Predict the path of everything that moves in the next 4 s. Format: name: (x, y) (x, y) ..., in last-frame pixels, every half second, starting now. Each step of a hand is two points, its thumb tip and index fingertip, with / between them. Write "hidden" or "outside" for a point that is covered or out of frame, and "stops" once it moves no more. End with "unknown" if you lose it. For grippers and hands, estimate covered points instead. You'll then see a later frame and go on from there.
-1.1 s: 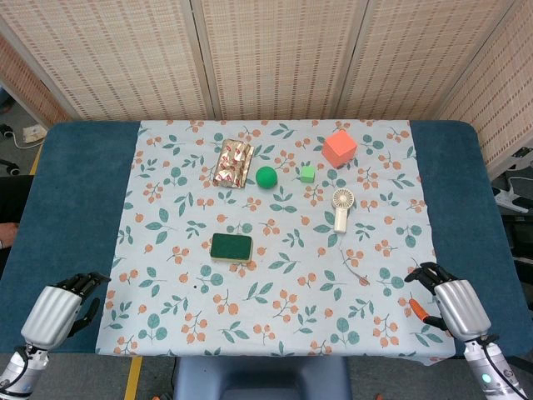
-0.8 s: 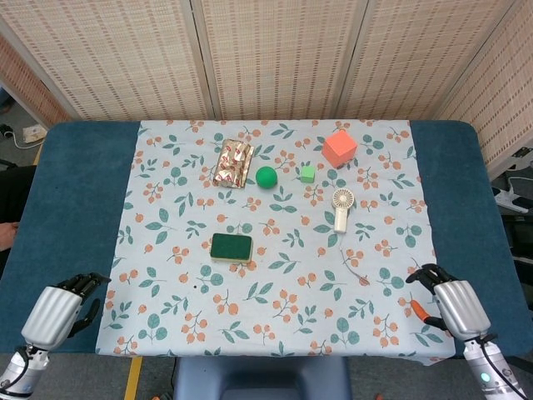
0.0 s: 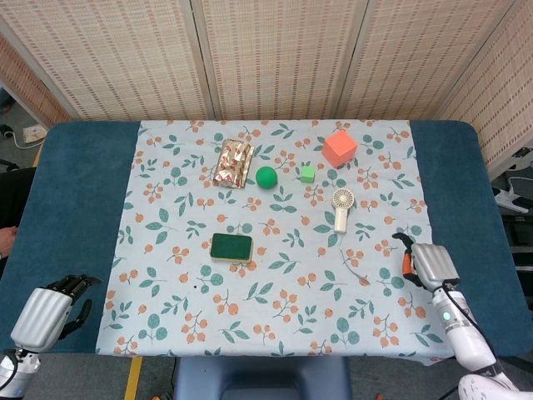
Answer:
right robot hand: (406, 254)/(393, 236) (378, 240)/(366, 220) (358, 236)/(347, 215) (351, 233)/(341, 213) (352, 228)/(342, 208) (351, 229)/(341, 209) (352, 230)/(342, 209) (354, 232)/(345, 208) (366, 237)/(354, 213)

